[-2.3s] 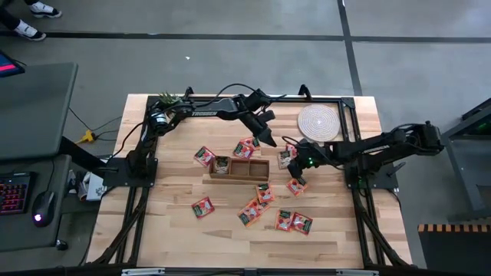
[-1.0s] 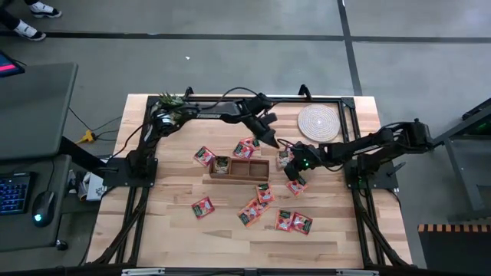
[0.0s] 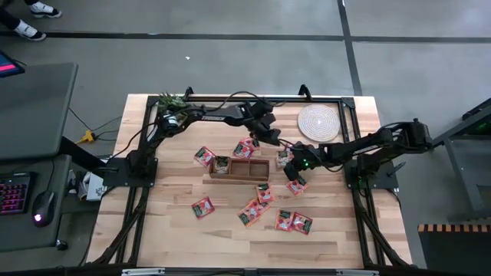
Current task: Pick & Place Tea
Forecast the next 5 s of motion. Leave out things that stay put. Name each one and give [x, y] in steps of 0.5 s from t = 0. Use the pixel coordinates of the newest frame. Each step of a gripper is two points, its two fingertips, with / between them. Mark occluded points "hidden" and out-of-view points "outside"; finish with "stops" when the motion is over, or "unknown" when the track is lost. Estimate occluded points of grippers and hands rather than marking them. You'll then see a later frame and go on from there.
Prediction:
robot's left gripper: [275, 144]/[279, 145] [272, 149]/[277, 150] [271, 156]/[276, 158] [274, 155]/[279, 156] [273, 155]/[278, 156] [273, 155]/[278, 156] [273, 155]/[278, 156] [273, 155]/[278, 156] [272, 149]/[276, 150] [273, 154]/[278, 156] [276, 154]/[278, 154]

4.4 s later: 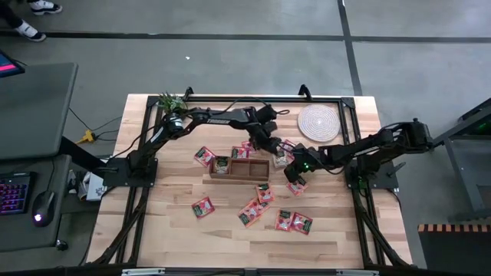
grey tea packet: [281, 159] [281, 158] [282, 158] [282, 157] [283, 156] [297, 139] [287, 125] [276, 113] [247, 103] [219, 104] [218, 119]
robot's left gripper: [272, 153]/[277, 154] [275, 154]/[278, 155] [277, 154]/[277, 154] [277, 154]/[277, 154] [277, 153]/[277, 153] [291, 135]/[291, 135] [281, 121]/[281, 121] [273, 106]/[273, 106] [239, 99]/[239, 99] [195, 96]/[195, 96] [175, 105]/[175, 105]
robot's right gripper: [289, 165]/[289, 165] [289, 165]/[289, 165] [289, 165]/[289, 165] [286, 161]/[286, 161] [302, 136]/[302, 136] [308, 139]/[308, 139] [318, 133]/[318, 133] stops

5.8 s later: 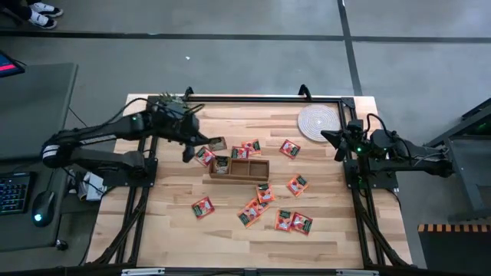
grey tea packet: [217, 143] [218, 159] [219, 162] stops
robot's left gripper: [210, 142]/[210, 142] [218, 161]/[218, 161] [216, 166]/[216, 166] [216, 170]/[216, 170] [218, 170]/[218, 170] [218, 166]/[218, 174] [217, 153]/[218, 162] [232, 132]/[233, 140] [263, 127]/[263, 127] [278, 138]/[278, 138] [279, 140]/[279, 140]
robot's right gripper: [320, 132]/[320, 132] [320, 132]/[320, 132] [320, 132]/[320, 132] [320, 132]/[320, 132] [320, 133]/[320, 133] [320, 134]/[320, 134] [319, 134]/[319, 134] [311, 138]/[311, 138] [311, 137]/[311, 137] [308, 142]/[308, 142] [307, 144]/[307, 144]

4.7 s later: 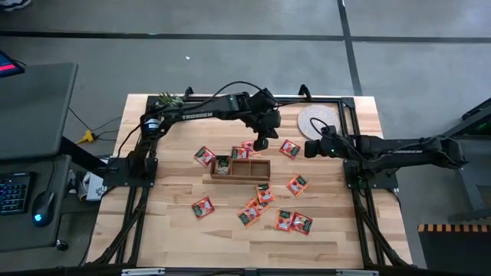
robot's left gripper: [277, 137]/[277, 137] [281, 143]/[281, 143] [290, 148]/[290, 148] [286, 146]/[286, 146] [282, 148]/[282, 148] stops
robot's right gripper: [307, 144]/[307, 144] [307, 143]/[307, 143] [305, 142]/[305, 142] [305, 143]/[305, 143] [302, 145]/[302, 145] [300, 151]/[302, 151] [293, 153]/[302, 155] [291, 150]/[299, 152] [295, 148]/[296, 148] [295, 149]/[295, 149] [302, 148]/[302, 148]

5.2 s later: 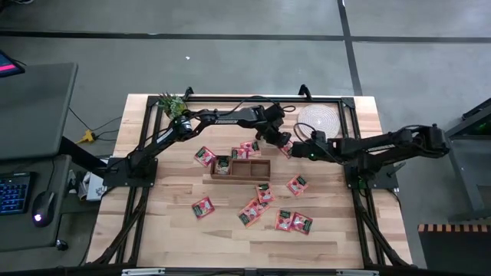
red tea packet: [288, 149] [288, 149] [288, 149] [288, 149] [290, 151] [293, 154] [294, 155] [295, 155] [294, 147] [287, 135] hidden
robot's left gripper: [282, 146]/[282, 146] [282, 146]/[282, 146] [282, 146]/[282, 146] [282, 147]/[282, 147] [282, 145]/[282, 145] [282, 146]/[283, 146] [291, 130]/[291, 130] [284, 92]/[284, 93] [249, 82]/[250, 83] [229, 95]/[230, 97] [201, 115]/[201, 116]
robot's right gripper: [300, 149]/[301, 149] [292, 147]/[299, 149] [291, 148]/[296, 149] [293, 150]/[293, 150] [297, 150]/[297, 150] [301, 153]/[301, 153] [302, 153]/[302, 153] [300, 153]/[300, 153] [299, 147]/[299, 147] [295, 128]/[295, 128] [267, 135]/[267, 135]

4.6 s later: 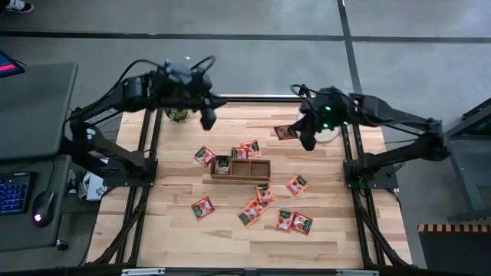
red tea packet: [285, 133] hidden hidden hidden [223, 161] stops
robot's left gripper: [224, 100]/[225, 101] [196, 119]/[196, 119] [183, 128]/[183, 129] [186, 133]/[186, 134] stops
robot's right gripper: [290, 128]/[290, 128] [262, 137]/[262, 137] [245, 148]/[245, 148] [240, 155]/[240, 155] [241, 161]/[241, 161] stops

